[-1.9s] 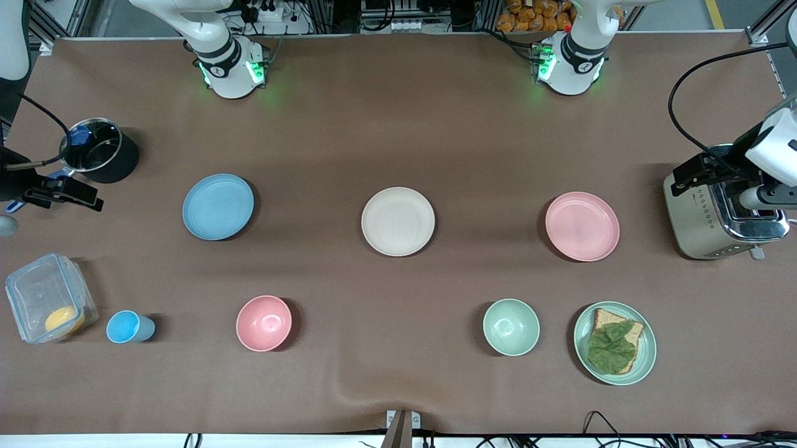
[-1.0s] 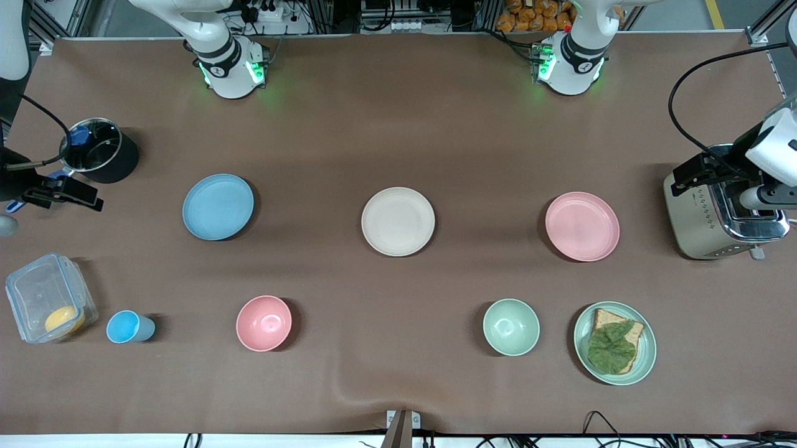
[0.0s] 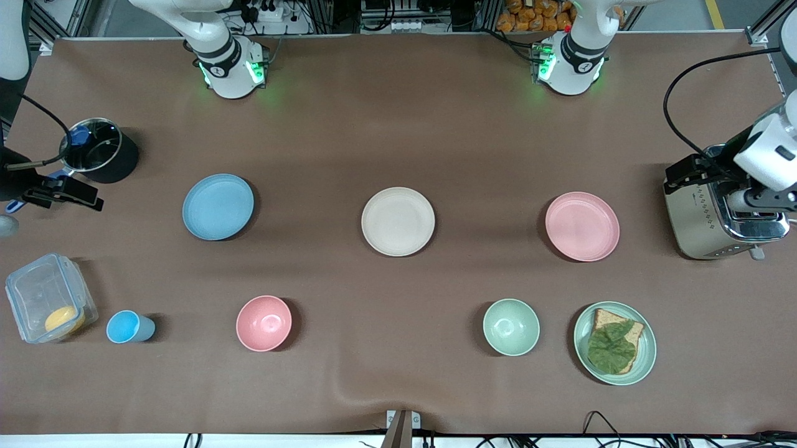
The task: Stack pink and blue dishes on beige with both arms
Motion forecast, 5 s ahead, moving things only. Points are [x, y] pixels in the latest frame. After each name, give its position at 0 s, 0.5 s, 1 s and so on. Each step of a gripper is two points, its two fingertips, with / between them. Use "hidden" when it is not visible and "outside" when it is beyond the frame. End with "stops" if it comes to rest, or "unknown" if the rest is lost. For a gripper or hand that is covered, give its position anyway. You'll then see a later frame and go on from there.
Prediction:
pink plate: [582, 227] [582, 227] [582, 227] [582, 227] [582, 227] [582, 227] [580, 227] [574, 230] [532, 235] [457, 232] [400, 225]
robot's left gripper: [668, 191]/[717, 192] [659, 194]/[706, 196] [633, 208]/[677, 211] [610, 230]/[649, 231] [602, 228]/[634, 231] [603, 227]/[631, 229] [600, 229]/[616, 230] [606, 234]/[607, 235] [594, 245]/[595, 245] [485, 227]/[486, 227] [434, 223]/[435, 223]
robot's right gripper: [52, 204]/[99, 206] [52, 204]/[99, 206] [52, 204]/[99, 206] [30, 201]/[76, 204] [88, 224]/[122, 223] [143, 225]/[167, 222] [166, 227]/[187, 222] [176, 226]/[196, 219] [191, 225]/[201, 218] [194, 227]/[195, 226] [187, 228]/[188, 227]

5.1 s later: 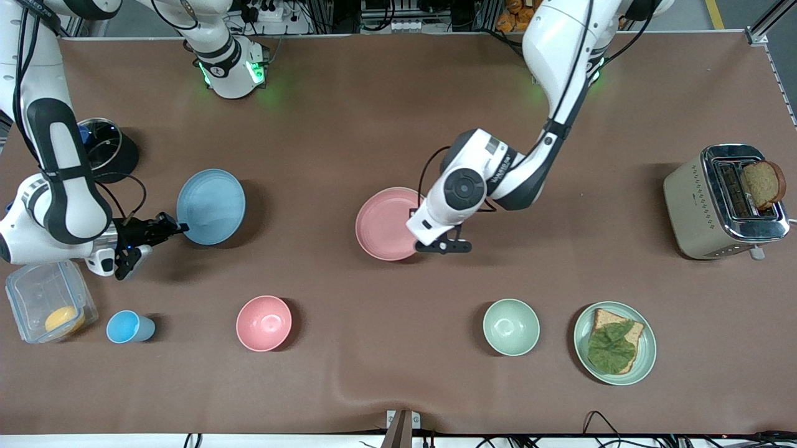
blue plate: [210, 207] [217, 208] [236, 211] [285, 212] [335, 210] [375, 212] [392, 212] [398, 216] stops
robot's left gripper: [429, 220]/[430, 220] [431, 218]/[433, 218] [440, 222]/[458, 222] [520, 247]/[561, 250] [588, 218]/[636, 218] [624, 208]/[670, 209] [663, 191]/[708, 187] [675, 185]/[722, 181] [676, 183]/[723, 180] [687, 180]/[735, 177] [685, 185]/[733, 184]
robot's right gripper: [187, 228]/[187, 227] [192, 228]/[192, 227] [207, 230]/[208, 229] [245, 228]/[246, 228] [302, 218]/[303, 218] [341, 218]/[342, 218] [355, 218]/[356, 218] [363, 221]/[364, 221] [353, 226]/[374, 222] [295, 242]/[325, 240] [193, 249]/[224, 252]

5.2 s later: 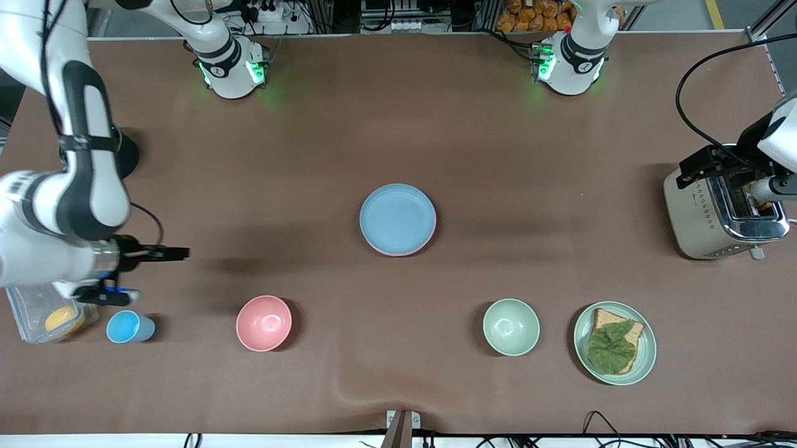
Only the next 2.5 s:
robot's right gripper: [155, 250]/[188, 252] [90, 211]/[130, 211] [59, 176]/[104, 175] stops

